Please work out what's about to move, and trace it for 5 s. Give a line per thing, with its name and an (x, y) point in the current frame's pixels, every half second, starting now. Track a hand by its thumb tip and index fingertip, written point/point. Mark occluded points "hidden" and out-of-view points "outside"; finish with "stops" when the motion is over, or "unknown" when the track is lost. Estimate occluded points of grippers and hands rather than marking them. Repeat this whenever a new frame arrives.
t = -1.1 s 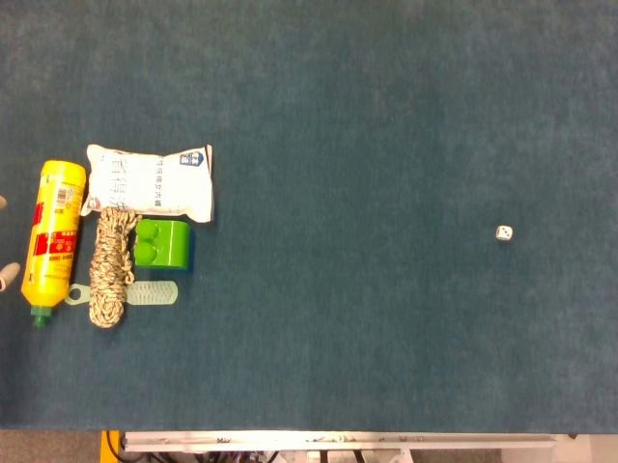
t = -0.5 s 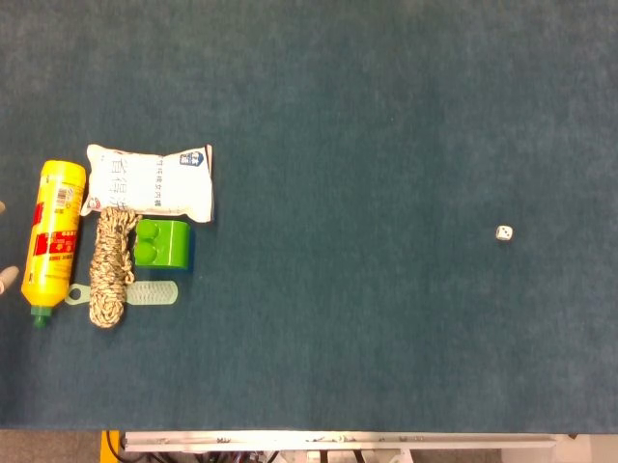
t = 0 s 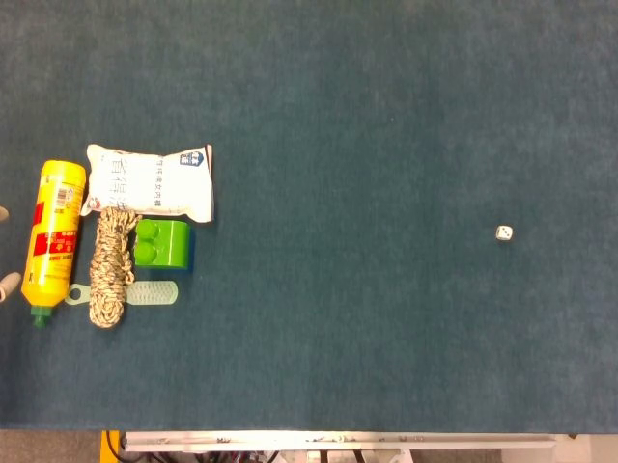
small white die: (504, 232) (504, 232) (504, 232) (504, 232) (503, 232) (496, 234) (487, 237) (479, 239) (476, 240) (474, 239) (470, 234)
left robot hand: (15, 277)/(5, 214) (14, 282)/(4, 218) (12, 285)/(2, 222) (8, 284)/(0, 221) (6, 283)/(0, 221) (3, 282)/(0, 220) stops
right robot hand: outside (604, 231)/(584, 222) (568, 235)/(549, 229) (547, 235)/(530, 232) (533, 233)/(518, 232) (524, 233)/(508, 231) (512, 235)/(496, 235) (505, 240)/(488, 240) (503, 251)/(486, 249) (496, 249)/(482, 249) (493, 244)/(477, 242)

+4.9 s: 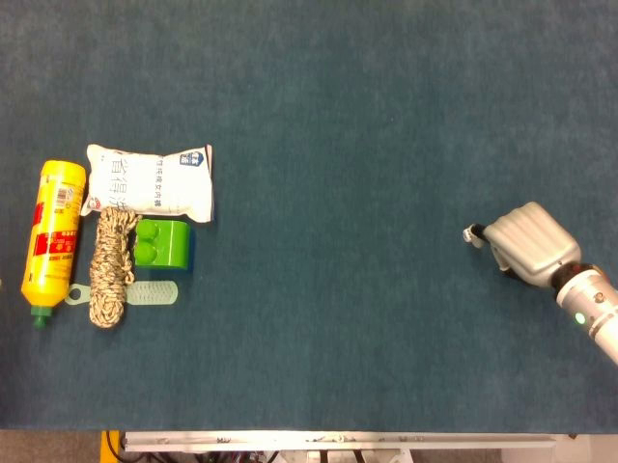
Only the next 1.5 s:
right robot hand: (493, 246)/(478, 244) (491, 237)/(474, 234) (491, 237)/(473, 232) (585, 223)/(554, 169)

